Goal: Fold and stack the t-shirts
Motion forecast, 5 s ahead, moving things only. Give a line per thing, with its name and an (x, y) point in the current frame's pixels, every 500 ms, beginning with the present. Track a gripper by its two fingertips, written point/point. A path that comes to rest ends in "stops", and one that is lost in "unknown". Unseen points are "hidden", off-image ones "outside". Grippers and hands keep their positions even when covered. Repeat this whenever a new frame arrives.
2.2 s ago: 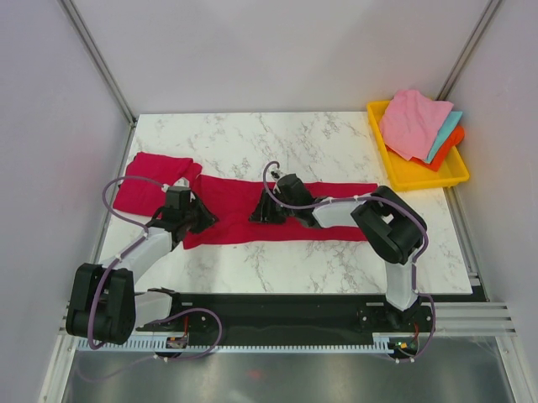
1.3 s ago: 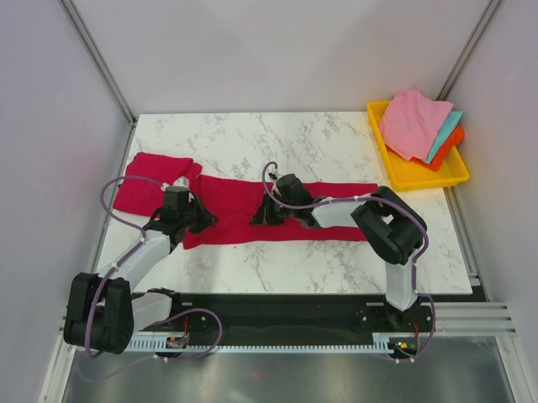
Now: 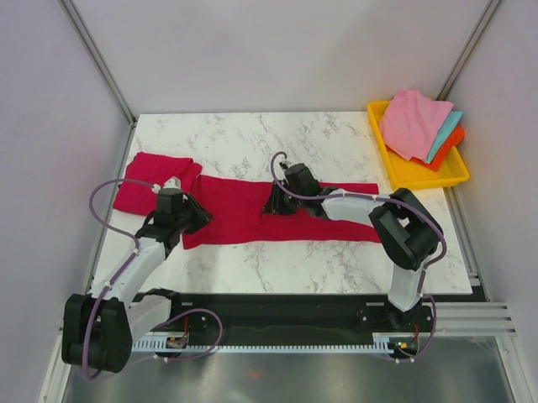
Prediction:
red t-shirt: (277, 211) (277, 211) (277, 211) (277, 211) (277, 211) (277, 211) (278, 210) (285, 207) (292, 207) (273, 202) (273, 202)
robot's left gripper: (207, 219)/(212, 216) (211, 225)/(213, 224) (202, 223)/(206, 220) (189, 224)/(208, 209) (198, 227)/(215, 213) (199, 239)/(216, 223) (200, 241)/(213, 224) (221, 206)/(221, 206) (259, 158)/(259, 158) (251, 136)/(266, 127) (234, 144)/(253, 134)
robot's right gripper: (263, 212)/(267, 212) (257, 211)/(258, 211) (263, 209)/(271, 209) (314, 183)/(329, 185) (357, 203)/(380, 216) (363, 214)/(383, 229) (364, 215)/(376, 224) (356, 229)/(356, 229) (297, 275)/(300, 275) (270, 240)/(295, 237) (297, 200)/(314, 202)

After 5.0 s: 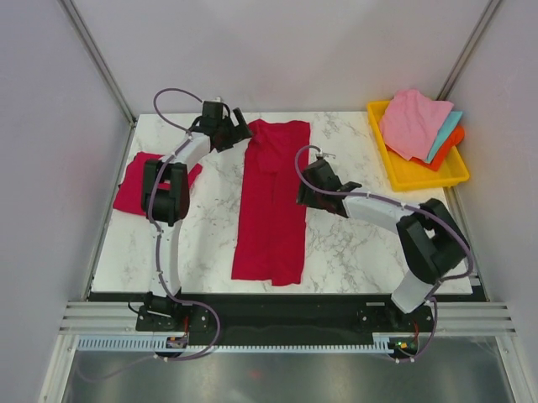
red t-shirt: (273, 202) (273, 202) (274, 198) (275, 189) (275, 189) (275, 189) (275, 189) (275, 190) (276, 187) (275, 177) (275, 169)
robot's left gripper: (234, 145)/(253, 136) (244, 138)/(257, 132) (248, 129)/(254, 124) (238, 115)/(248, 101) (233, 143)/(245, 128) (226, 214)/(241, 202) (237, 251)/(248, 245) (242, 257)/(248, 254) (247, 258)/(247, 258) (252, 236)/(252, 236) (252, 205)/(252, 205)
robot's right gripper: (298, 198)/(315, 201) (300, 164)/(313, 170) (298, 142)/(303, 146) (301, 126)/(313, 136) (310, 158)/(321, 165) (302, 227)/(314, 229) (302, 257)/(308, 257) (306, 259)/(307, 259) (309, 260)/(309, 260) (305, 230)/(305, 230) (305, 198)/(305, 198)

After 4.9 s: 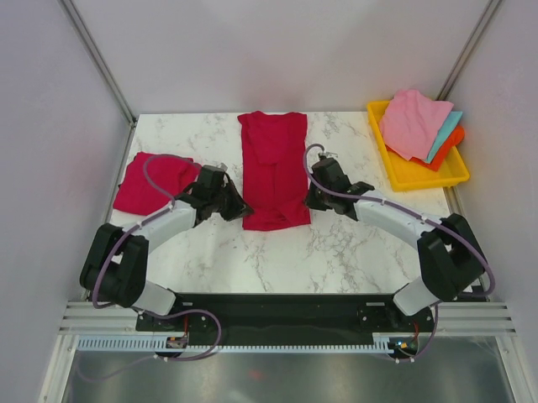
red t-shirt: (275, 170) (274, 166) (275, 163) (275, 163) (275, 163) (275, 163) (275, 164) (273, 150) (273, 163) (273, 175) (273, 175)
robot's left gripper: (252, 211)/(252, 211) (250, 190)/(250, 190) (243, 179)/(259, 164) (232, 185)/(245, 171) (237, 211)/(250, 199) (244, 212)/(251, 205) (247, 211)/(247, 211) (248, 183)/(248, 183) (244, 199)/(244, 199) (239, 231)/(250, 224) (234, 218)/(244, 212)
robot's right gripper: (306, 202)/(306, 202) (303, 190)/(303, 190) (295, 165)/(310, 171) (308, 173)/(320, 180) (304, 204)/(316, 209) (302, 203)/(308, 206) (303, 205)/(303, 205) (294, 175)/(294, 175) (301, 192)/(301, 192) (306, 217)/(316, 221) (308, 205)/(317, 208)

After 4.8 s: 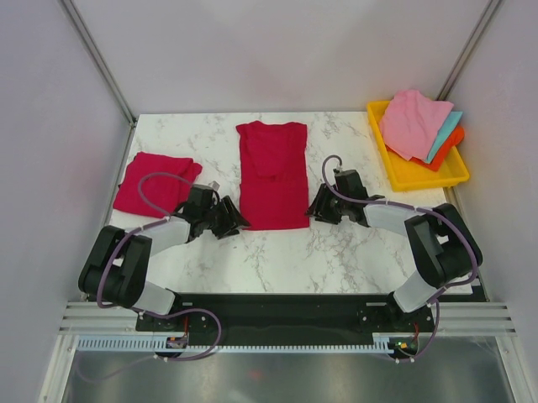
robot's left gripper: (238, 230)/(248, 224) (234, 202)/(245, 195) (236, 190)/(245, 184) (244, 186)/(244, 186) (244, 185)/(244, 185) (243, 179)/(243, 179) (243, 182)/(243, 182) (244, 183)/(244, 183) (244, 182)/(244, 182) (242, 178)/(242, 178) (242, 171)/(242, 171)
robot's right gripper: (306, 214)/(315, 218) (305, 182)/(313, 184) (304, 179)/(309, 181) (306, 180)/(306, 180) (306, 176)/(306, 176) (306, 172)/(306, 172) (306, 172)/(306, 173) (305, 177)/(310, 178) (307, 177)/(307, 177) (308, 170)/(308, 170) (305, 160)/(305, 160)

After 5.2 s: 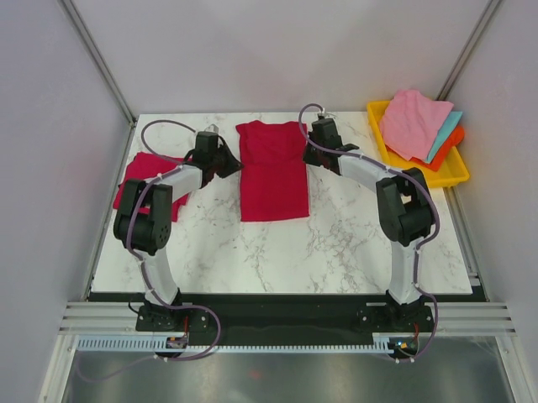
robot's left gripper: (242, 166)/(242, 166) (234, 167)/(245, 160) (231, 196)/(239, 191) (237, 214)/(240, 212) (243, 213)/(246, 212) (240, 217)/(241, 216) (233, 214)/(241, 210) (234, 220)/(241, 217) (236, 217)/(243, 214) (239, 214)/(242, 213) (241, 214)/(241, 214)
robot's right gripper: (305, 157)/(305, 157) (300, 157)/(311, 160) (307, 194)/(317, 197) (303, 209)/(303, 209) (300, 207)/(300, 207) (310, 208)/(310, 208) (303, 206)/(312, 207) (302, 209)/(308, 211) (300, 210)/(304, 210) stops

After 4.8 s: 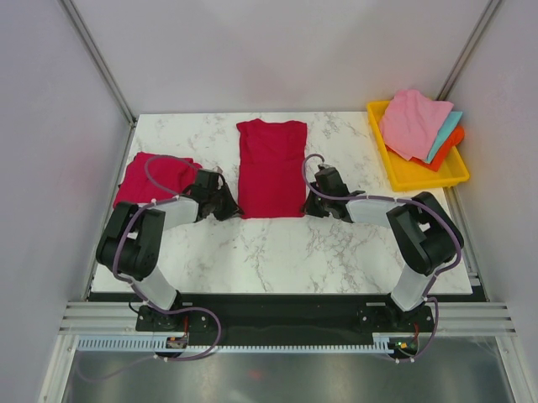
red t-shirt: (272, 169) (272, 172) (272, 178) (273, 183) (275, 183) (275, 181) (274, 176) (275, 177) (278, 180) (283, 184) (288, 187)
robot's left gripper: (242, 213)/(242, 213) (240, 213)/(240, 213) (236, 203)/(236, 203) (237, 205)/(237, 205) (239, 186)/(239, 186) (237, 166)/(237, 166) (228, 152)/(241, 135) (227, 193)/(243, 177) (210, 184)/(232, 174) (172, 149)/(199, 147) (178, 170)/(204, 171)
robot's right gripper: (302, 211)/(302, 211) (302, 204)/(302, 204) (305, 198)/(305, 198) (310, 196)/(310, 196) (310, 169)/(310, 169) (302, 148)/(302, 148) (289, 135)/(306, 143) (301, 173)/(317, 180) (314, 194)/(314, 194) (317, 198)/(317, 198) (316, 198)/(316, 198)

